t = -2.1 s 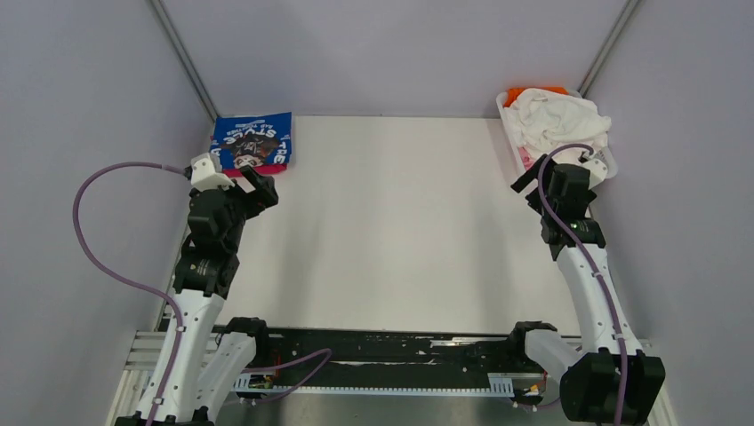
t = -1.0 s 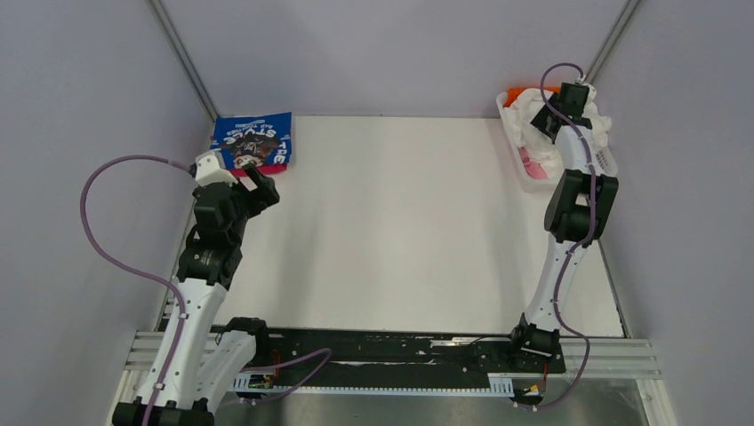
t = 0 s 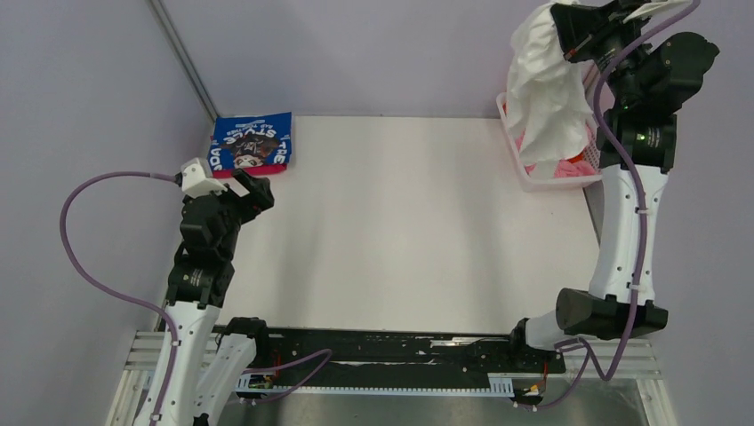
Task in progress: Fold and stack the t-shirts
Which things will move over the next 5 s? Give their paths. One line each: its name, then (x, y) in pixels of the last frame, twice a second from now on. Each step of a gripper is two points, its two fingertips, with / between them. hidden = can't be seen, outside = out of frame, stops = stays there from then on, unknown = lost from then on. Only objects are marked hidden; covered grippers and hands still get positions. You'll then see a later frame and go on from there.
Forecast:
white t-shirt with brushstroke print: (549, 85) (423, 155) (400, 206) (424, 223) (424, 222) (418, 224) (403, 228) (404, 207) (414, 187) (407, 208) (392, 239)
robot's left gripper: (235, 194)/(265, 178) (236, 201)/(266, 183) (261, 208)/(289, 192) (310, 234)/(334, 223) (341, 221)/(348, 218) (332, 226)/(332, 226) (320, 223)/(320, 223) (313, 187)/(313, 187) (270, 110)/(270, 110) (210, 104)/(210, 104) (277, 126)/(280, 125)
robot's right gripper: (562, 5)/(563, 5) (435, 60)/(435, 59) (472, 180)/(485, 186) (479, 204)/(511, 221) (430, 258)/(464, 265) (416, 260)/(445, 265) (439, 260)/(440, 261) (512, 214)/(513, 214) (561, 113)/(563, 113) (616, 129)/(619, 128) (496, 127)/(499, 127)

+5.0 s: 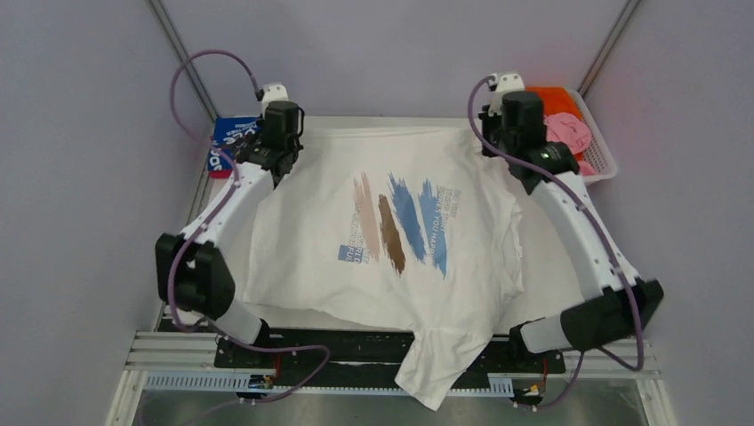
white t-shirt with brushstroke print: (391, 241) (384, 262) (384, 264) (384, 264) (384, 263) (383, 261) (382, 259) (382, 259) (389, 243) (401, 220) (401, 219)
robot's left gripper: (278, 137)/(284, 135) (279, 158)/(309, 149) (301, 202)/(330, 194) (301, 213)/(329, 204) (303, 212)/(331, 203) (303, 209)/(332, 200) (303, 201)/(332, 192) (309, 191)/(337, 182) (309, 184)/(333, 170) (310, 165)/(332, 148) (301, 171)/(330, 158)
robot's right gripper: (487, 136)/(491, 135) (451, 156)/(485, 158) (425, 178)/(455, 183) (447, 191)/(474, 203) (453, 170)/(480, 184) (433, 145)/(459, 155) (413, 157)/(442, 155) (431, 181)/(460, 189) (451, 164)/(477, 178) (457, 138)/(481, 152) (444, 136)/(474, 145)

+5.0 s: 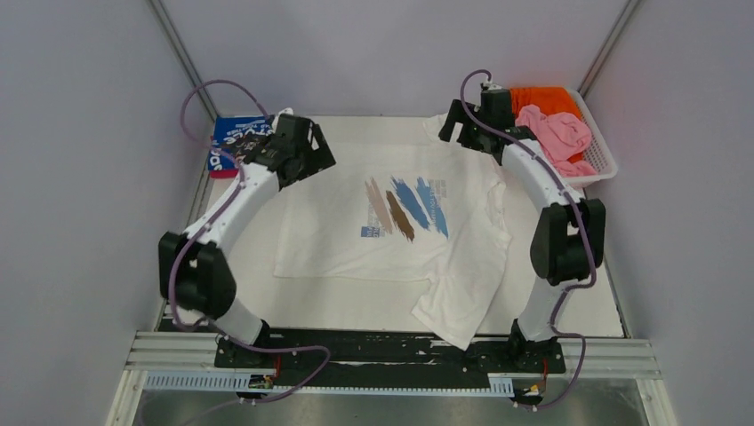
white t-shirt with brushstroke print: (401, 219) (401, 219) (401, 219) (401, 219) (401, 219) (401, 219) (399, 220) (397, 218) (397, 206) (397, 198) (397, 197)
robot's left gripper: (298, 175)/(328, 162) (260, 279)/(283, 262) (272, 278)/(281, 266) (278, 271)/(278, 271) (279, 271)/(279, 271) (279, 271)/(279, 271) (273, 278)/(273, 278) (279, 265)/(279, 265) (282, 225)/(282, 225) (277, 214)/(277, 214) (270, 214)/(289, 189)
robot's right gripper: (443, 135)/(473, 144) (464, 195)/(496, 208) (464, 205)/(495, 219) (462, 224)/(493, 236) (441, 316)/(467, 318) (444, 333)/(460, 335) (460, 340)/(461, 341) (458, 301)/(458, 301) (469, 238)/(470, 238) (471, 201)/(471, 201) (449, 163)/(480, 165)

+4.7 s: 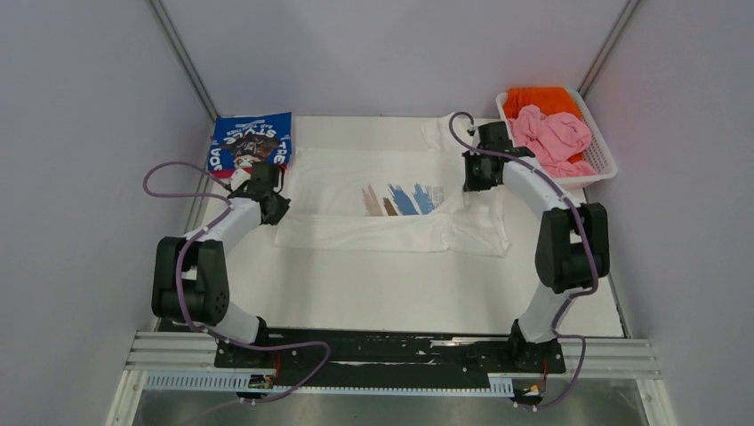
white t-shirt with brushstroke print: (397, 197) (397, 197) (397, 197) (397, 197) (397, 197) (397, 197) (398, 205) (402, 225) (403, 242) stops
robot's left gripper: (280, 213)/(282, 211) (268, 207)/(288, 182) (281, 222)/(304, 200) (285, 223)/(307, 202) (301, 218)/(324, 199) (298, 222)/(321, 205) (299, 228)/(323, 211) (300, 255)/(326, 239) (290, 250)/(317, 233) (279, 197)/(304, 183) (288, 192)/(305, 186)
robot's right gripper: (467, 189)/(469, 189) (446, 172)/(476, 177) (419, 196)/(446, 204) (423, 180)/(451, 187) (437, 169)/(465, 175) (446, 173)/(477, 180) (445, 219)/(476, 228) (461, 254)/(493, 268) (468, 244)/(501, 260) (459, 188)/(492, 200) (463, 192)/(496, 202)

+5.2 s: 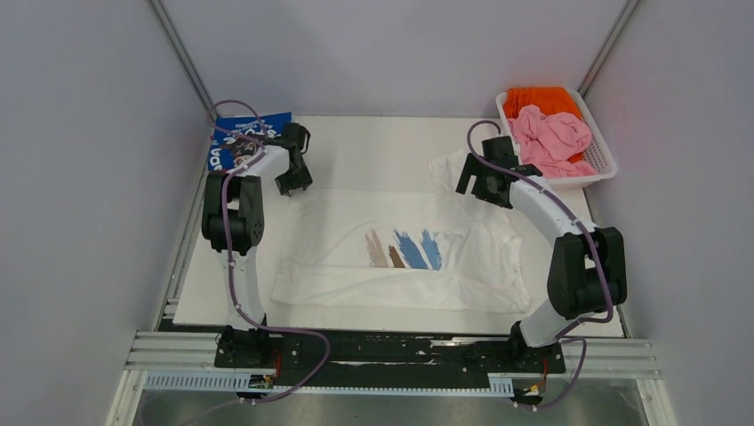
white t-shirt with brushstroke print: (403, 247) (403, 247) (403, 247) (403, 247) (403, 247) (403, 248) (402, 261) (401, 267) (401, 267) (401, 267) (399, 260)
robot's left gripper: (290, 195)/(304, 189) (298, 195)/(298, 195) (299, 195)/(299, 195) (299, 196)/(299, 196) (299, 196)/(299, 196) (298, 198)/(298, 198) (297, 211)/(297, 211) (290, 236)/(290, 236) (257, 255)/(287, 237) (298, 244)/(326, 231) (294, 246)/(320, 230)
robot's right gripper: (463, 191)/(496, 201) (461, 178)/(494, 188) (446, 144)/(470, 148) (446, 158)/(464, 160) (459, 161)/(460, 161) (472, 172)/(473, 172) (484, 208)/(485, 208) (486, 257)/(488, 258) (461, 275)/(495, 293) (450, 258)/(481, 277) (460, 262)/(486, 286)

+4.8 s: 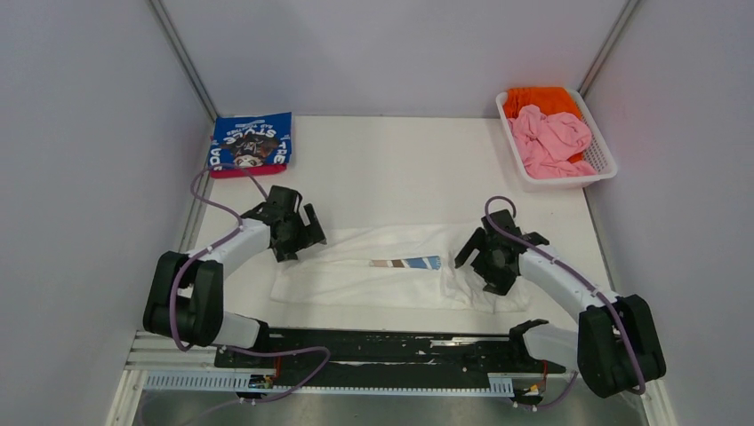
white t-shirt with brushstroke print: (401, 267) (395, 245) (396, 226) (398, 214) (398, 212) (398, 212) (398, 212) (398, 212) (398, 208) (398, 204) (398, 198)
robot's left gripper: (296, 255)/(324, 242) (296, 244)/(322, 229) (344, 294)/(373, 289) (342, 299)/(374, 298) (327, 289)/(356, 288) (338, 294)/(349, 295) (341, 292)/(346, 293) (340, 293)/(340, 293) (330, 303)/(330, 303) (344, 290)/(344, 290) (363, 220)/(363, 220)
robot's right gripper: (458, 267)/(486, 288) (456, 230)/(480, 253) (429, 151)/(453, 161) (410, 140)/(435, 140) (435, 160)/(466, 165) (418, 248)/(450, 249) (407, 285)/(438, 276) (400, 314)/(418, 303) (409, 324)/(410, 324) (407, 303)/(408, 302) (418, 239)/(419, 239)

